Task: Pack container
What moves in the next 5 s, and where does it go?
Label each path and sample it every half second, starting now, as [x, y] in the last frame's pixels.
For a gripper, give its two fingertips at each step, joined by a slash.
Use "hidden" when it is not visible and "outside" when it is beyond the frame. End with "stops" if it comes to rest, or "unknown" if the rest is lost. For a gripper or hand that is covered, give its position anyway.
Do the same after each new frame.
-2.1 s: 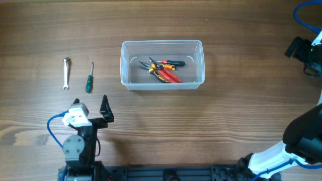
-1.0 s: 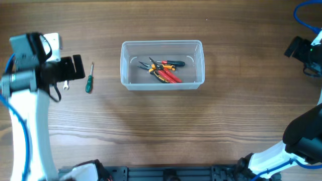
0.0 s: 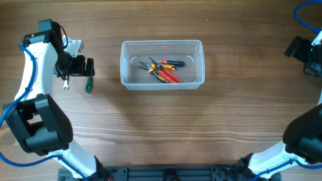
robot's left gripper: [71, 74]/[94, 74] [70, 77]/[93, 77] [77, 78]/[99, 77] [75, 78]/[97, 77] [77, 78]/[99, 77] [74, 83]/[96, 83] [76, 85]/[98, 84] [77, 82]/[99, 82] [77, 80]/[98, 80] [77, 79]/[99, 81] [82, 80]/[102, 83]

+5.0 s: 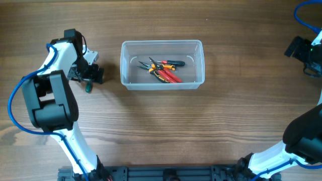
green-handled screwdriver: [90, 78] [90, 78] [90, 78] [90, 78] [89, 64] [102, 57] [137, 63] [149, 68] [146, 73] [139, 71] [139, 71]
robot's left gripper: [82, 80]/[102, 83] [81, 79]/[101, 82] [86, 79]/[96, 81] [90, 80]/[93, 80] [91, 81]/[91, 81] [99, 39]/[100, 40] [150, 59]/[150, 59] [154, 71]/[155, 71] [154, 61]/[161, 69] [112, 5]/[137, 20] [33, 45]/[62, 41]

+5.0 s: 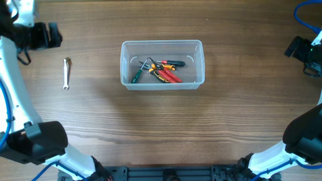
robot's left gripper: [33, 45]/[62, 41] [42, 69]/[67, 66] [50, 69]/[73, 68] [55, 62]/[77, 63] [60, 62]/[80, 63] [60, 66]/[80, 66] [59, 67]/[79, 66] [57, 68]/[77, 67] stops

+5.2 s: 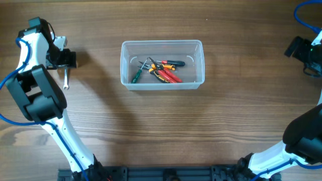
small silver wrench: [66, 73] [66, 73] [66, 73] [66, 73] [66, 73] [66, 73] [66, 72] [75, 31] [147, 51] [150, 61] [153, 71]
robot's left gripper: [57, 68]/[76, 67] [58, 67]/[75, 66] [58, 67]/[76, 66] [60, 67]/[75, 67] [64, 68]/[71, 67] [67, 69]/[69, 69] [68, 67]/[69, 67] [79, 26]/[79, 26] [150, 47]/[150, 47] [161, 58]/[161, 58] [161, 57]/[164, 61]

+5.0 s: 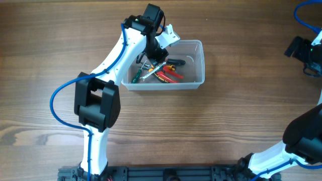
robot's left gripper: [161, 57]/[164, 61] [148, 22]/[162, 34] [74, 29]/[105, 44] [77, 67]/[108, 80] [77, 125]/[112, 139] [79, 136]/[114, 151] [77, 111]/[113, 128] [80, 97]/[113, 107] [81, 96]/[111, 101] [89, 98]/[116, 102] [84, 92]/[113, 97]

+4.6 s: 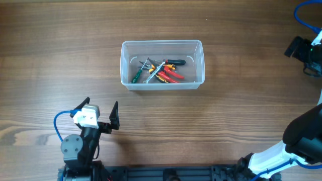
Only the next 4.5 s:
robot's left gripper: [90, 98]/[116, 102] [81, 90]/[111, 95] [83, 91]/[112, 96] [86, 94]/[113, 98] stops
robot's right gripper: [288, 51]/[311, 65] [288, 51]/[311, 65] [288, 51]/[311, 65] [288, 51]/[311, 65] [288, 51]/[311, 65] [288, 51]/[311, 65] [291, 46]/[315, 59] [302, 2]/outside outside [263, 64]/[297, 67]

